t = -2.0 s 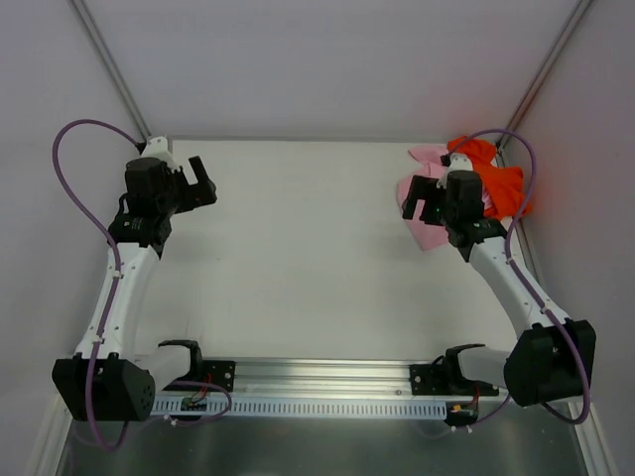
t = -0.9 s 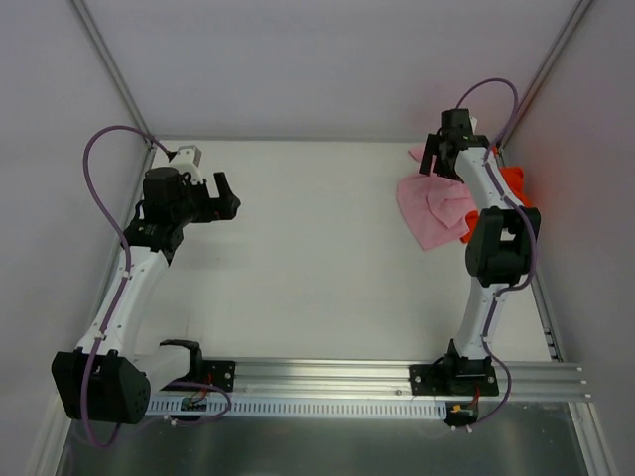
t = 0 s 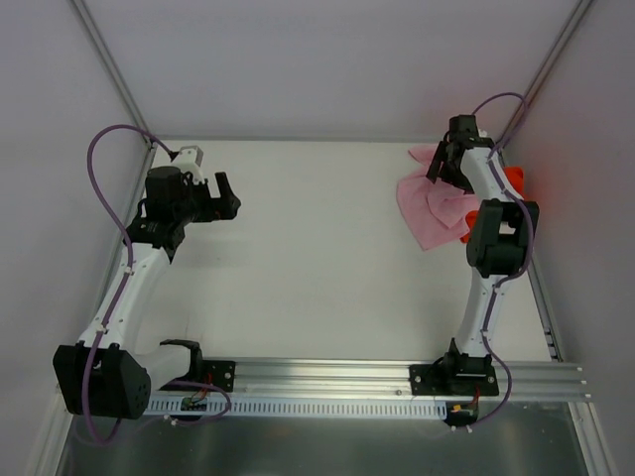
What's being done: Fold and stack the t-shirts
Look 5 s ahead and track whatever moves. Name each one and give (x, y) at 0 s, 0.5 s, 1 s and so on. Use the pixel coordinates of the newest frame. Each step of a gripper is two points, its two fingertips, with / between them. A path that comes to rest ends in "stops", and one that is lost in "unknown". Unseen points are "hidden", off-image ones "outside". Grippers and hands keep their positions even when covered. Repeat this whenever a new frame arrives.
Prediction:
pink t-shirt: (440, 200) (440, 200) (437, 195) (314, 183) (303, 228) (305, 238) (306, 240) (307, 240) (308, 240) (315, 241) (324, 244)
robot's left gripper: (205, 203)/(239, 201) (203, 203)/(237, 201) (212, 193)/(245, 193) (215, 167)/(247, 167) (213, 182)/(246, 182) (211, 205)/(242, 195) (216, 222)/(239, 206) (226, 226)/(241, 212) (246, 219)/(247, 219) (302, 168)/(302, 168) (362, 212)/(366, 213)
robot's right gripper: (437, 183)/(465, 192) (447, 194)/(450, 195) (434, 155)/(434, 155) (348, 126)/(348, 126) (352, 194)/(352, 194) (368, 255)/(371, 254) (360, 255)/(374, 251) (352, 225)/(369, 218) (354, 222)/(372, 216) (363, 205)/(384, 202) (424, 179)/(449, 184)

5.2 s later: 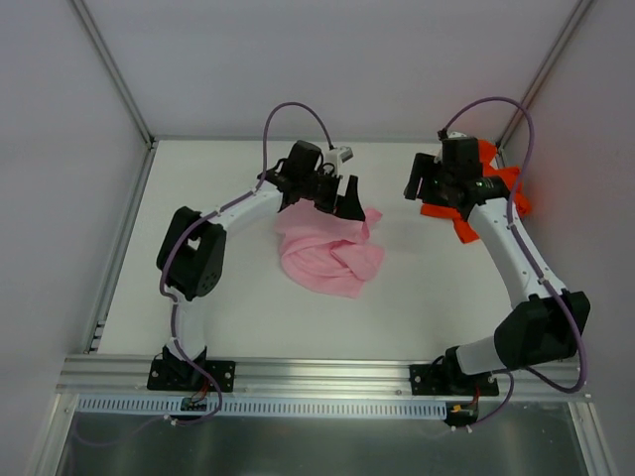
pink t-shirt: (328, 246) (329, 240) (329, 240) (330, 239) (341, 229) (365, 212) (380, 205) (380, 206) (379, 207) (362, 188) (356, 171)
robot's left gripper: (345, 211)/(366, 218) (264, 198)/(295, 199) (255, 242)/(286, 240) (284, 247)/(309, 249) (316, 243)/(340, 248) (316, 245)/(341, 249) (306, 253)/(328, 254) (319, 248)/(335, 247) (328, 249)/(328, 249) (259, 128)/(260, 128) (248, 109)/(249, 110)
robot's right gripper: (406, 192)/(429, 196) (365, 213)/(389, 220) (360, 204)/(377, 211) (369, 187)/(369, 187) (398, 149)/(398, 149) (447, 140)/(447, 140) (458, 138)/(458, 138) (457, 143)/(457, 143) (459, 143)/(459, 143) (476, 111)/(476, 111) (495, 93)/(495, 93)

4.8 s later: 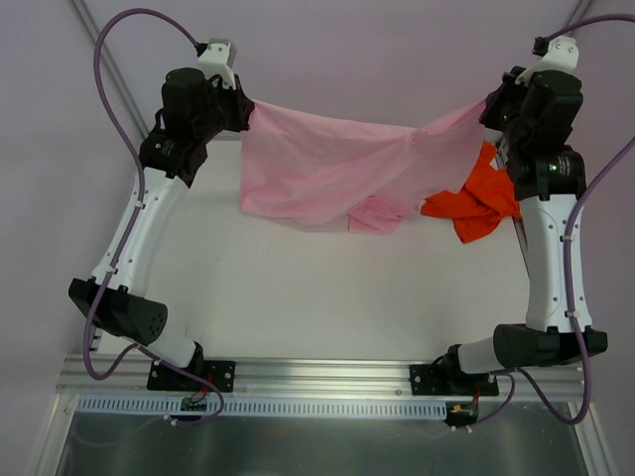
pink t-shirt: (349, 169) (364, 174) (382, 207) (375, 214) (375, 215) (375, 215) (375, 215) (367, 208) (306, 131) (335, 157) (328, 236)
robot's left gripper: (252, 104)/(253, 104) (245, 115)/(246, 115) (263, 221)/(263, 221) (276, 203)/(279, 202) (260, 217)/(287, 207) (267, 247)/(287, 234) (278, 233)/(288, 226) (276, 198)/(277, 198) (207, 55)/(209, 55) (158, 94)/(159, 94) (217, 159)/(218, 158)
robot's right gripper: (491, 96)/(491, 96) (491, 95)/(491, 95) (461, 131)/(461, 131) (441, 146)/(441, 146) (434, 148)/(434, 148) (435, 146)/(435, 146) (436, 146)/(436, 146) (438, 140)/(438, 140) (475, 63)/(475, 63) (570, 57)/(570, 57) (449, 95)/(449, 95)

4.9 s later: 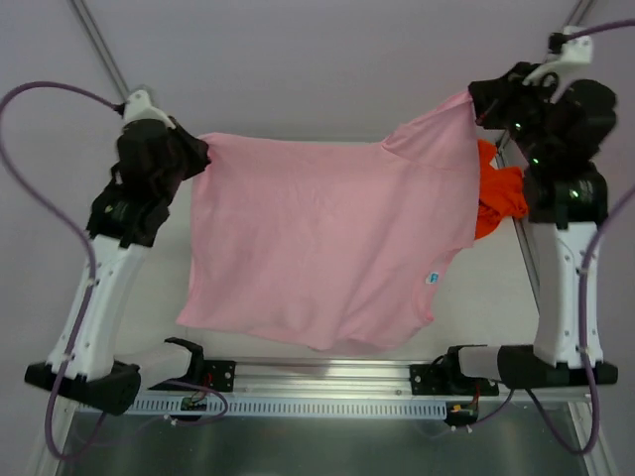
pink t-shirt: (329, 233) (316, 257) (315, 231) (315, 222) (314, 222) (314, 222) (314, 222) (313, 220) (312, 203) (316, 178) (324, 148)
robot's left gripper: (203, 144)/(204, 143) (231, 186)/(232, 186) (235, 155)/(236, 155) (241, 147)/(242, 147) (233, 161)/(236, 160) (211, 155)/(235, 144) (216, 172)/(236, 160) (225, 164)/(238, 155) (233, 152)/(234, 152) (211, 76)/(211, 76) (171, 90)/(172, 90)
robot's right gripper: (471, 84)/(471, 84) (383, 163)/(383, 163) (383, 121)/(383, 121) (377, 139)/(377, 139) (375, 132)/(375, 132) (375, 134)/(375, 134) (374, 138)/(374, 138) (374, 139)/(374, 139) (376, 132)/(376, 132) (409, 70)/(409, 70) (467, 50)/(467, 50)

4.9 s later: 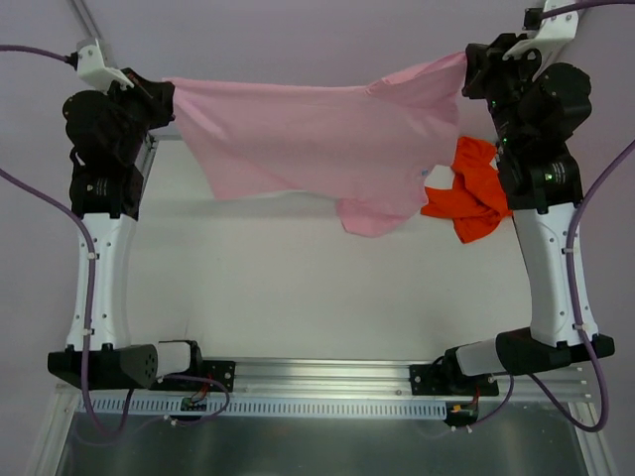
pink t-shirt: (329, 143) (309, 162) (308, 152) (316, 149) (321, 201) (310, 240) (304, 225) (308, 196) (311, 173) (318, 169) (304, 227)
robot's left gripper: (169, 82)/(170, 82) (190, 86)/(191, 86) (155, 78)/(156, 77) (139, 83)/(141, 83) (81, 133)/(83, 133) (179, 130)/(179, 129) (202, 150)/(202, 150) (215, 123)/(215, 122) (211, 98)/(211, 98) (136, 104)/(138, 104) (164, 135)/(165, 135)
robot's right gripper: (472, 44)/(472, 44) (454, 55)/(454, 55) (473, 45)/(473, 45) (493, 27)/(493, 27) (607, 87)/(607, 87) (429, 103)/(429, 103) (393, 111)/(393, 111) (383, 112)/(383, 112) (401, 67)/(401, 67) (477, 69)/(477, 69) (439, 77)/(439, 77)

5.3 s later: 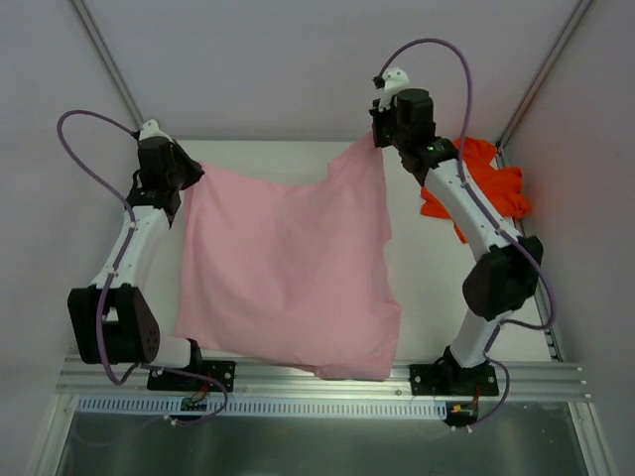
pink t-shirt: (293, 269) (295, 230) (293, 227) (290, 228) (290, 234) (290, 240) stops
robot's left gripper: (196, 165)/(197, 164) (213, 155)/(213, 155) (213, 145)/(214, 144) (203, 150)/(204, 149) (204, 165)/(205, 164) (201, 173)/(202, 172) (205, 184)/(205, 184) (200, 191)/(201, 190) (185, 179)/(207, 167) (182, 180)/(202, 166) (194, 199)/(206, 191)
robot's right gripper: (375, 124)/(375, 124) (366, 124)/(366, 124) (366, 138)/(366, 138) (371, 132)/(371, 132) (369, 165)/(369, 165) (376, 174)/(376, 174) (378, 187)/(378, 187) (376, 198)/(376, 198) (363, 204)/(383, 203) (360, 179)/(388, 179) (363, 195)/(385, 197)

